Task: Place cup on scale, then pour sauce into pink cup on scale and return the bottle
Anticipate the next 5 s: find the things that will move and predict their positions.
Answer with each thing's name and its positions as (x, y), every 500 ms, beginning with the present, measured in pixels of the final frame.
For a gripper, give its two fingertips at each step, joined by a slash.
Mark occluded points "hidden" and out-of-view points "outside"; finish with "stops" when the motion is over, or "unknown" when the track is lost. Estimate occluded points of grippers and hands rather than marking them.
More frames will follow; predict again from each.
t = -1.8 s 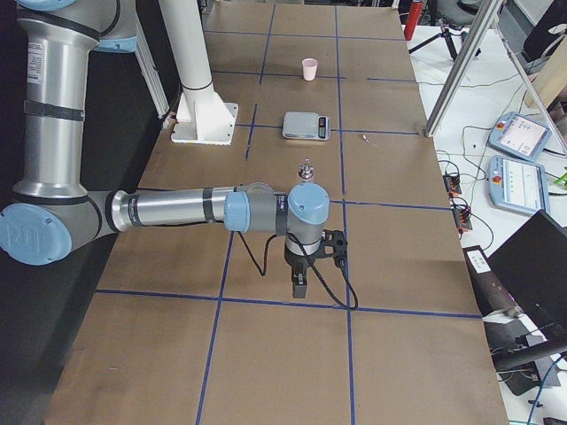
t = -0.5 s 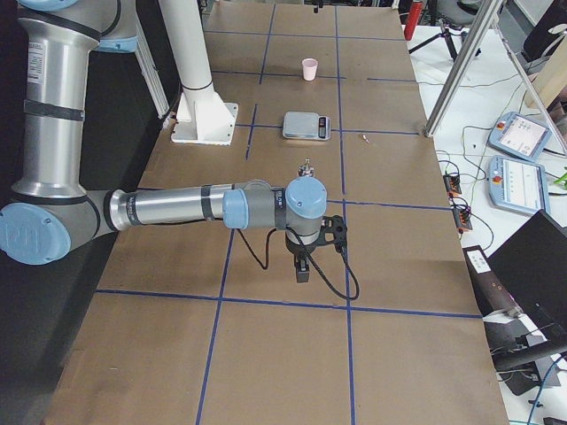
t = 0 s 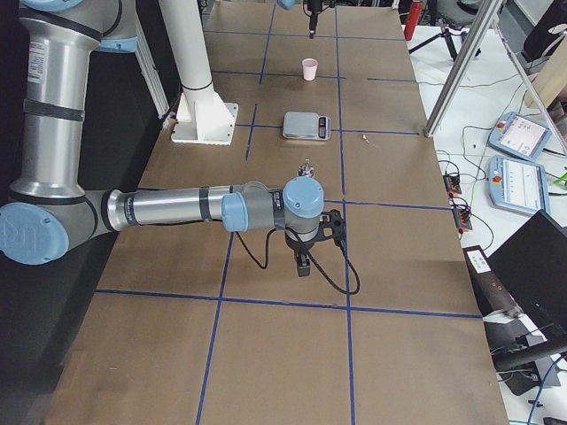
pink cup: (309, 69) (309, 69) (309, 69) (309, 69) hidden hidden hidden hidden hidden hidden (305, 113)
robot's left gripper: (312, 37)/(310, 41) (311, 55)/(310, 60) (307, 62)/(306, 68) (305, 67)/(305, 69) (315, 66)/(315, 66) (311, 80)/(311, 80) (305, 104)/(306, 105) (301, 111)/(301, 112) (299, 109)/(300, 111) (298, 97)/(301, 102) (315, 77)/(319, 82)
robot's right gripper: (297, 241)/(302, 270) (296, 240)/(301, 269) (296, 240)/(301, 269) (300, 235)/(306, 263) (318, 197)/(328, 224) (334, 142)/(339, 168) (333, 135)/(337, 161) (328, 136)/(331, 162) (319, 140)/(321, 165) (298, 146)/(301, 169) (282, 154)/(284, 175)

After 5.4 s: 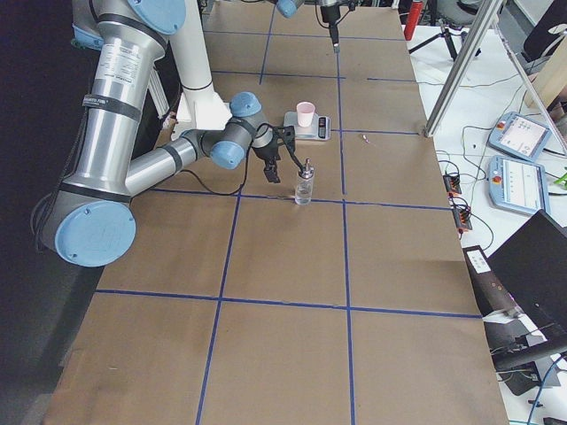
clear glass sauce bottle with metal spout: (304, 184) (304, 184) (304, 184) (304, 184) (304, 184) (304, 184) (304, 184) (304, 184) (304, 184) (305, 181) (308, 173)
robot's left gripper: (334, 51)/(335, 56) (345, 19)/(342, 27) (345, 10)/(341, 20) (345, 7)/(339, 17) stops
robot's right gripper: (278, 161)/(278, 182) (279, 169)/(278, 188) (283, 169)/(282, 188) (284, 177)/(284, 197) (286, 175)/(287, 194) (288, 174)/(289, 193) (295, 178)/(296, 196) (299, 179)/(300, 198) (303, 179)/(304, 198) (306, 180)/(307, 198) (311, 181)/(312, 193)

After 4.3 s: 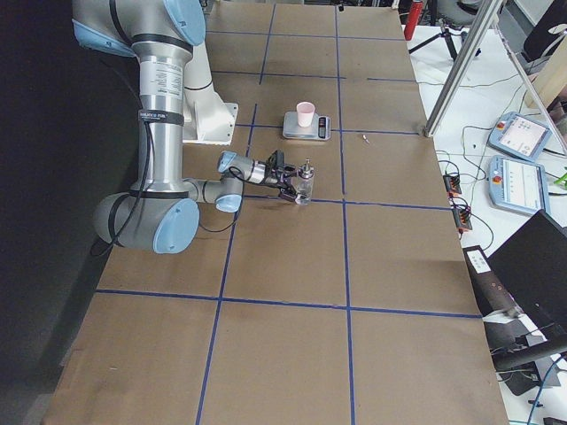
clear glass sauce bottle with metal spout: (304, 184) (307, 177) (310, 169) (313, 157) (317, 132) (316, 114) (313, 115) (310, 122) (313, 121) (315, 118) (318, 115)
robot's right gripper: (305, 179)/(306, 197) (307, 181)/(308, 198) (315, 173)/(317, 185) (316, 162)/(319, 171) (319, 138)/(322, 141) (316, 125)/(320, 123) (311, 132)/(315, 125) (312, 133)/(317, 123) (314, 131)/(320, 119) (318, 127)/(323, 112) (321, 124)/(325, 108)

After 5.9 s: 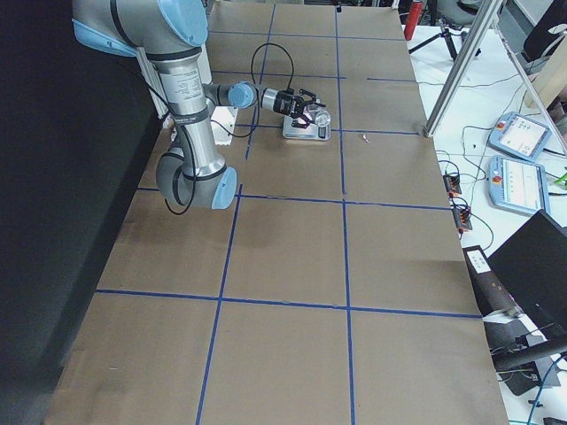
clear glass sauce bottle with metal spout: (319, 115) (312, 117) (307, 123) (305, 136) (304, 152) (303, 167) (302, 172) (300, 174) stops
robot's right gripper: (320, 126)/(324, 112) (314, 128)/(316, 123) (310, 127)/(311, 131) (309, 143)/(307, 153) (310, 163)/(308, 175) (310, 172)/(308, 184) (309, 173)/(307, 185) (306, 174)/(304, 186) (305, 177)/(303, 189) (303, 177)/(301, 193) (298, 175)/(296, 192)

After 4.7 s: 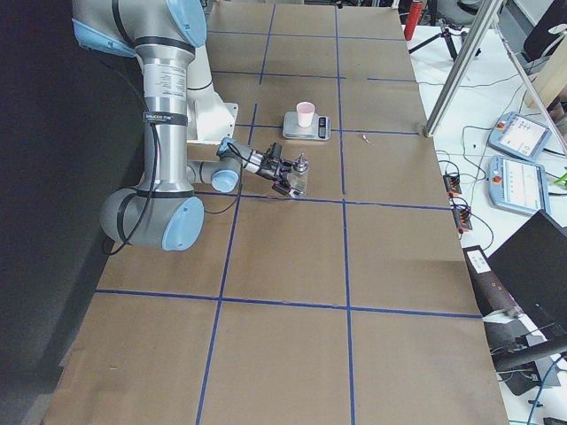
robot's left gripper: (345, 1)/(339, 11) (345, 1)/(339, 11) outside/(339, 10) outside/(339, 7) outside/(340, 7) (344, 0)/(339, 9) (344, 3)/(338, 11) outside/(344, 2) outside outside outside
robot's right gripper: (302, 177)/(300, 193) (295, 174)/(293, 191) (283, 179)/(281, 196) (275, 197)/(275, 217) (284, 211)/(284, 232) (316, 210)/(319, 232) (368, 198)/(373, 223) (361, 215)/(369, 241) (333, 236)/(341, 264) (319, 250)/(324, 279) (318, 255)/(322, 285)

